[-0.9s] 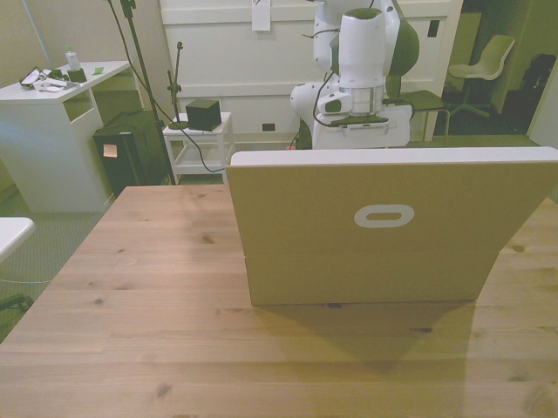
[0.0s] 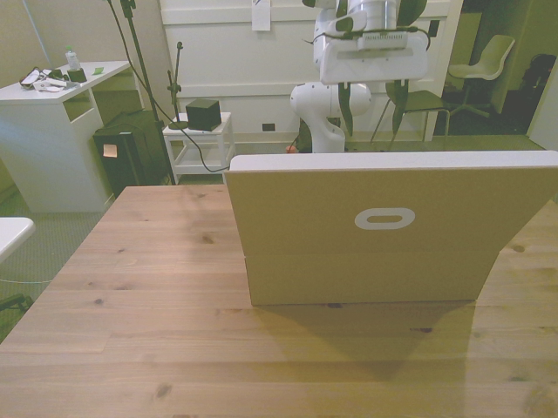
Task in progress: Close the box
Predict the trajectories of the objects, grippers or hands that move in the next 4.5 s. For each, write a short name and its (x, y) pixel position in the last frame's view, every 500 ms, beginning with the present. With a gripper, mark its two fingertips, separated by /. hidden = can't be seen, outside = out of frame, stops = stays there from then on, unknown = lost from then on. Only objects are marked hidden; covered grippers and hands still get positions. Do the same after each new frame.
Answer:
brown cardboard box with hinged lid: (382, 225) (382, 231) (382, 237) (378, 244) (375, 249) (375, 250) (375, 250) (375, 250) (376, 241) (380, 218)
robot gripper: (350, 136)/(394, 134) (360, 111)/(411, 112) (369, 87)/(428, 89) (368, 84)/(438, 85) (377, 109)/(461, 111) (394, 180)/(490, 184) (395, 262)/(491, 267) (386, 313)/(476, 318) (372, 293)/(454, 297) (365, 223)/(437, 224)

